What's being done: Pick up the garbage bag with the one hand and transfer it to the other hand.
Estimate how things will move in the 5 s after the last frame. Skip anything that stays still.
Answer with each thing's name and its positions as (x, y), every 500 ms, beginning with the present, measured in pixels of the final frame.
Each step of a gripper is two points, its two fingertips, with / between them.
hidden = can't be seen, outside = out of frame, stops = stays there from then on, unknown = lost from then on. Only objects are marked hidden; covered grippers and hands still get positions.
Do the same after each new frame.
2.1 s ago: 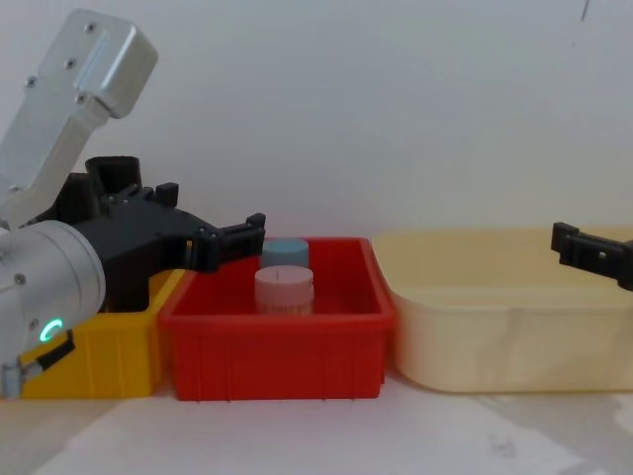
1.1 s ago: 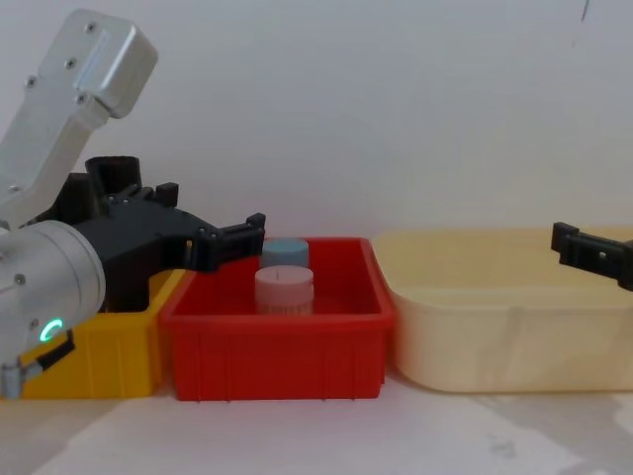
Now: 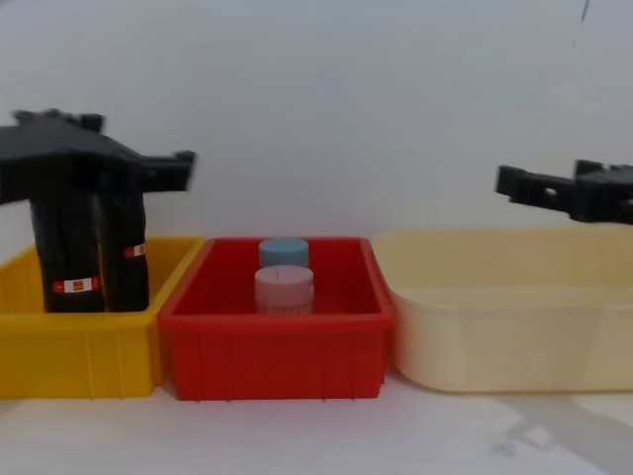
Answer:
robot's left gripper: (106, 122)/(192, 162) outside/(75, 162) outside/(53, 172) outside/(70, 190) (22, 189)/(99, 202) (49, 202)/(124, 212) (53, 203)/(127, 212) stops
robot's right gripper: (502, 177)/(576, 167) (402, 152)/(469, 142) (342, 154)/(406, 142) (319, 167)/(382, 154) (309, 180)/(371, 167) (297, 196)/(357, 183) (277, 221)/(336, 206) (255, 247)/(313, 232) (245, 268)/(303, 249) (243, 286)/(299, 263) (241, 286)/(297, 262)

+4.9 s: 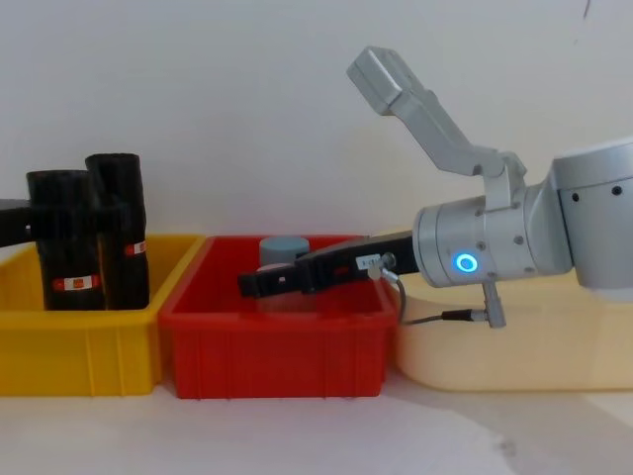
black garbage bag roll: (71, 265) (71, 265) (72, 265) (75, 265) (82, 241) (99, 181) (192, 87) (329, 57) (409, 82) (473, 117) (476, 127)
pink-lidded toothpick jar: (285, 316) (285, 316) (282, 317) (282, 317) (282, 297) (283, 248) (354, 140) (471, 85) (557, 107) (631, 143) (631, 252)
robot's left gripper: (54, 204)/(129, 212) (54, 204)/(129, 212) (59, 204)/(125, 211) (73, 205)/(111, 210) (77, 204)/(111, 208) (94, 135)/(130, 140) (180, 2)/(215, 3) outside (448, 21)/(483, 16) (472, 56)/(507, 53) (477, 65)/(512, 63)
robot's right gripper: (241, 286)/(297, 262) (245, 284)/(290, 264) (249, 282)/(285, 266) (249, 282)/(285, 266) (250, 281)/(285, 265) (248, 217)/(285, 204) (320, 90)/(358, 79) (441, 32)/(483, 19) (579, 48)/(627, 33) (627, 94)/outside (625, 115)/outside

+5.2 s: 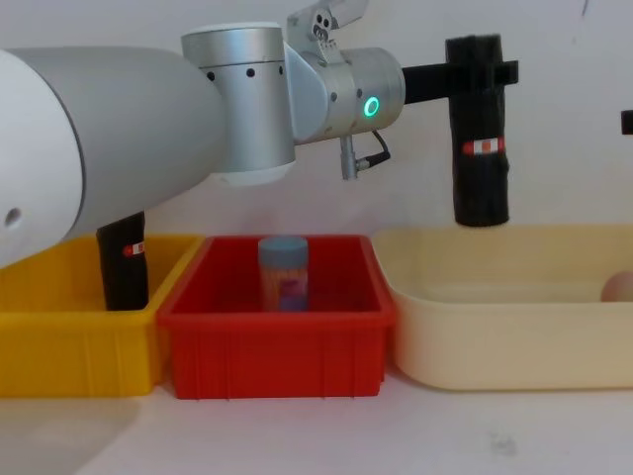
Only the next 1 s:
black garbage bag roll: (478, 131) (476, 211) (475, 259)
robot's left gripper: (476, 68)/(515, 65) (461, 71)/(533, 66) (460, 71)/(535, 66)

